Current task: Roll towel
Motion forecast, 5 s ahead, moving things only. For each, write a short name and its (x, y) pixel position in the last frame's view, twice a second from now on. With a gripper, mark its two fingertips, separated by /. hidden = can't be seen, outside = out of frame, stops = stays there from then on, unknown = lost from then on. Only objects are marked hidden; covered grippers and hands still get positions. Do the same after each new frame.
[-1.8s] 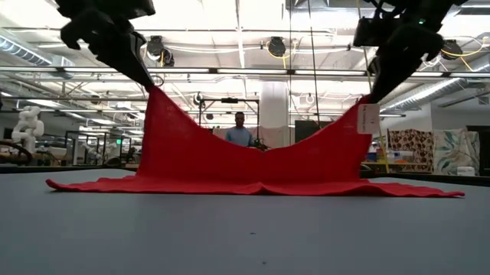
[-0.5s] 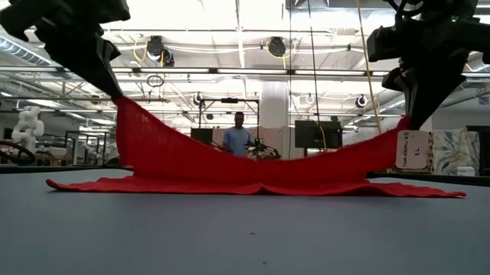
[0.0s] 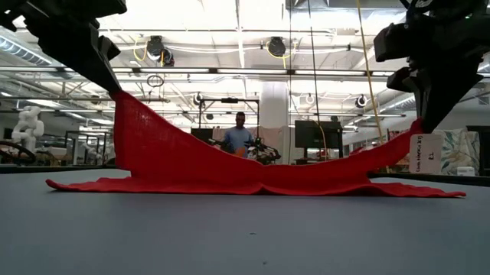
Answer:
red cloth towel: (253, 171) (253, 175) (254, 176) (254, 176) (254, 179) (252, 179) (251, 179) (259, 183) stops
robot's left gripper: (117, 90)/(117, 90) (109, 106)/(109, 106) (103, 107)/(103, 107) (95, 119)/(95, 119) (87, 126)/(87, 126) (77, 123)/(77, 123) (71, 123)/(70, 122) (64, 140)/(52, 139) (76, 151)/(62, 153) (72, 182)/(60, 189) (57, 173)/(55, 174)
robot's right gripper: (421, 136)/(421, 136) (424, 134)/(424, 134) (422, 131)/(422, 131) (437, 152)/(437, 152) (432, 151)/(432, 151) (437, 152)/(437, 152) (432, 150)/(432, 150) stops

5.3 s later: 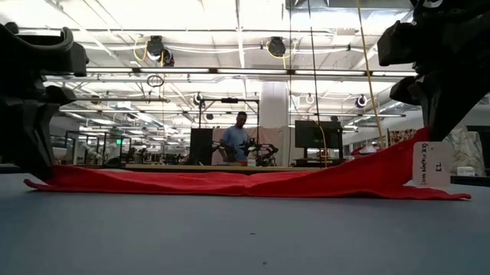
red cloth towel: (256, 183) (254, 183) (253, 183) (248, 184) (245, 184) (245, 184) (243, 184) (242, 184) (234, 185) (231, 185) (247, 185)
robot's left gripper: (49, 176)/(49, 176) (46, 175)/(44, 176) (46, 175)/(44, 176) (35, 179)/(32, 180) (36, 149)/(3, 151) (152, 124)/(150, 123) (113, 184)/(112, 184) (178, 124)/(178, 124) (141, 187)/(141, 187) (164, 141)/(165, 141) (129, 169)/(129, 169)
robot's right gripper: (428, 147)/(428, 147) (439, 148)/(439, 148) (468, 147)/(452, 151) (422, 140)/(409, 143) (402, 146)/(395, 148) (321, 132)/(321, 132) (323, 186)/(323, 185) (301, 155)/(301, 155) (313, 188)/(313, 188) (313, 151)/(313, 151) (311, 154)/(311, 154)

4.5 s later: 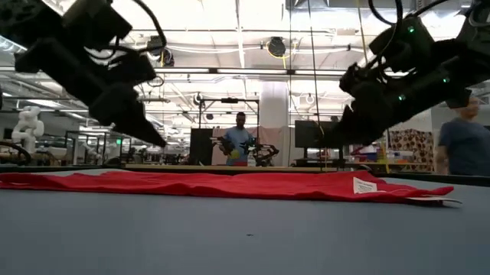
red cloth towel: (231, 185) (247, 185) (261, 185) (268, 185) (268, 185) (268, 185) (267, 185) (266, 185) (264, 184) (273, 181) (274, 181)
robot's left gripper: (164, 141)/(165, 141) (129, 169)/(129, 169) (171, 174)/(172, 174) (199, 150)/(199, 150) (206, 111)/(206, 110) (238, 79)/(237, 69) (276, 110)/(278, 105) (283, 112)/(286, 108) (284, 106)/(287, 102) (358, 112)/(383, 120) (351, 132)/(382, 151)
robot's right gripper: (313, 151)/(313, 151) (311, 154)/(311, 154) (285, 137)/(285, 137) (336, 180)/(336, 180) (344, 165)/(344, 165) (455, 166)/(434, 165) (448, 215)/(415, 201) (420, 220)/(409, 214) (399, 190)/(399, 189) (383, 144)/(383, 144) (387, 146)/(386, 146)

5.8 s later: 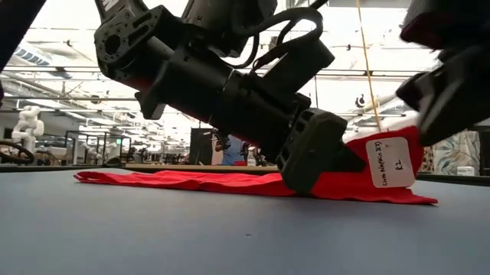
robot's left gripper: (360, 159)/(361, 160) (358, 164)/(358, 165) (358, 166)/(359, 167) (362, 164)/(363, 165) (367, 134)/(387, 139) (363, 124)/(382, 139) (368, 119)/(387, 133) (364, 143)/(379, 161) (373, 158)/(374, 159) (381, 162)/(381, 162) (381, 163)/(382, 163)
robot's right gripper: (421, 153)/(413, 154) (465, 178)/(444, 175) (430, 211)/(416, 203) (419, 216)/(418, 216) (418, 202)/(417, 202) (411, 177)/(411, 177) (400, 161)/(400, 161) (395, 153)/(395, 153) (406, 147)/(403, 147) (436, 147)/(412, 133) (407, 159)/(385, 139)

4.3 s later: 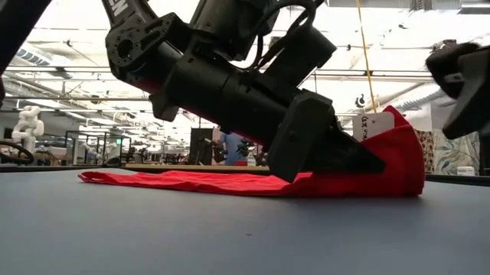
red cloth towel: (280, 180) (282, 180) (284, 180) (288, 178) (314, 159) (325, 151) (326, 147) (329, 148) (333, 148) (336, 155) (309, 164)
robot's left gripper: (379, 161)/(379, 162) (383, 162)/(383, 163) (381, 164)/(381, 165) (377, 151)/(381, 154) (235, 171)/(229, 185) (137, 166)/(126, 179) (110, 166)/(95, 175) (120, 170)/(102, 183) (125, 178)/(111, 186) (119, 180)/(118, 181) (76, 118)/(76, 118)
robot's right gripper: (469, 154)/(437, 146) (417, 174)/(393, 150) (390, 151)/(381, 143) (385, 143)/(385, 143) (396, 86)/(396, 86) (404, 76)/(404, 76) (399, 62)/(399, 62) (398, 65)/(398, 66) (401, 67)/(401, 67) (416, 70)/(416, 70) (481, 82)/(480, 82)

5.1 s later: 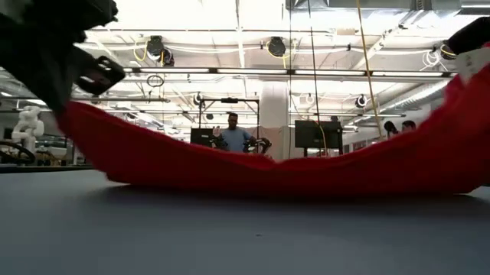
red cloth towel: (295, 167) (295, 156) (308, 156) (300, 156) (300, 163) (299, 176) (297, 178) (292, 183) stops
robot's left gripper: (58, 109)/(58, 109) (89, 116)/(89, 116) (118, 132)/(118, 132) (53, 60)/(53, 60) (120, 121)/(120, 121) (119, 145)/(119, 145) (128, 144)/(128, 144) (128, 144)/(128, 144) (123, 146)/(123, 146) stops

